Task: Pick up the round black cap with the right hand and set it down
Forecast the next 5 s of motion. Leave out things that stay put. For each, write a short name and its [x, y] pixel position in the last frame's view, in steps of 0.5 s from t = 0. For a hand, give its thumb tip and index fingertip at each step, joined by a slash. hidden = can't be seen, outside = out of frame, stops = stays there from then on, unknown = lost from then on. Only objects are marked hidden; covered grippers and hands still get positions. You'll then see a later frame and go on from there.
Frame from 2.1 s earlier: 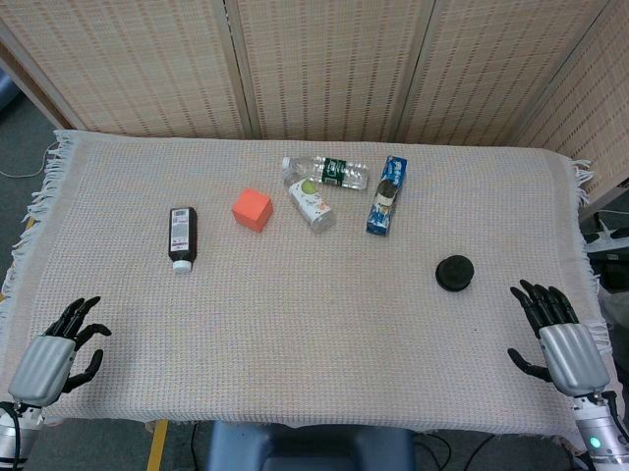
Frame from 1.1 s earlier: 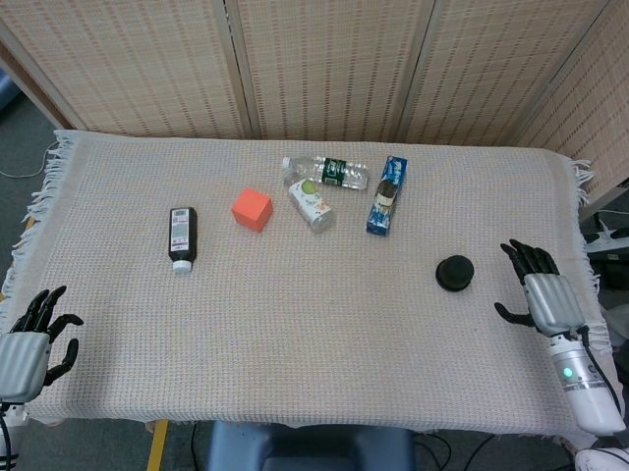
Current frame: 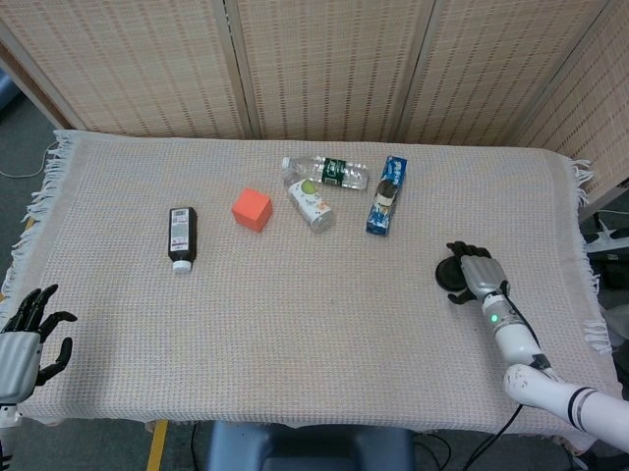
round black cap: [455, 272] [455, 272] [454, 272] [453, 272] [454, 272] [453, 272] [442, 270] [428, 268] [440, 268] [449, 269] [421, 275]
round black base: [453, 276] [453, 276] [453, 276] [452, 276] [452, 276] [452, 276] [441, 274] [428, 271] [440, 271] [448, 272] [419, 278]
right robot hand: [448, 295]/[446, 244] [445, 293]/[444, 243] [440, 290]/[440, 241] [436, 292]/[436, 242] [441, 290]/[441, 240] [439, 288]/[441, 241] [428, 287]/[428, 254] [415, 286]/[413, 252] [426, 288]/[424, 253] [434, 289]/[434, 252] [406, 297]/[405, 253]

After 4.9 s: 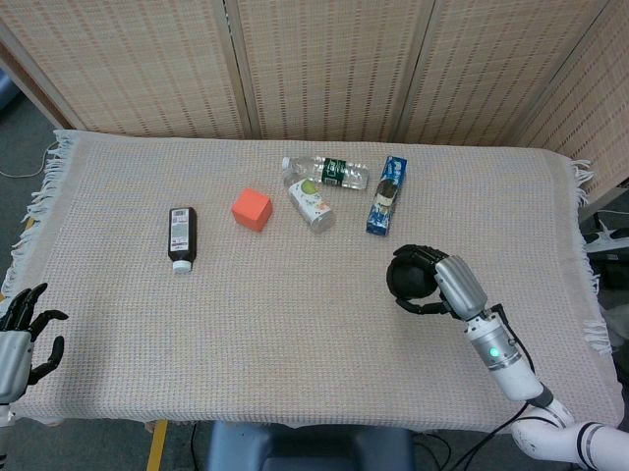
round black cap: [411, 277] [463, 270] [452, 265] [486, 245] [439, 273] [482, 251] [459, 277] [464, 280] [462, 284] [463, 290] [463, 295]
round black base: [409, 279] [462, 273] [450, 268] [484, 249] [438, 275] [480, 254] [457, 279] [462, 282] [460, 286] [461, 291] [461, 295]
right robot hand: [396, 299]/[394, 253] [448, 289]/[447, 254] [434, 285]/[436, 249] [467, 263]/[471, 229] [423, 291]/[424, 255] [465, 268]/[469, 233] [443, 295]/[445, 260] [448, 296]/[450, 264] [446, 299]/[447, 267] [449, 307]/[448, 274] [450, 313]/[446, 266]

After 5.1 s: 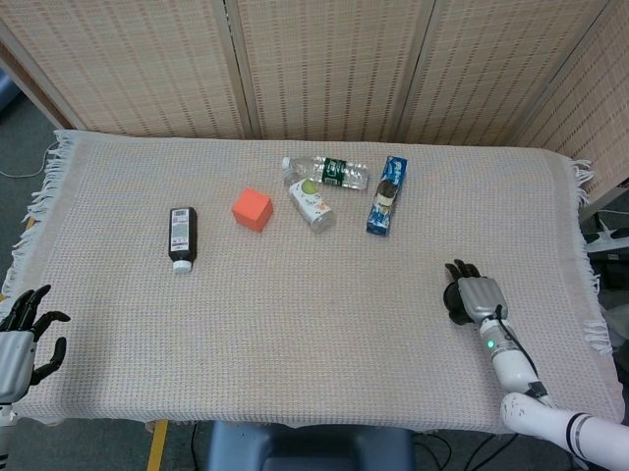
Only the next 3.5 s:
round black cap: [463, 296] [463, 297] [463, 297] [462, 295] [452, 300] [433, 315] [421, 317] [420, 318]
right robot hand: [450, 314]/[445, 265] [456, 313]/[449, 258] [455, 312]/[451, 267] [453, 308]/[452, 276] [448, 315]/[443, 280] [435, 331]/[421, 293] [431, 331]/[412, 284] [433, 327]/[419, 272]

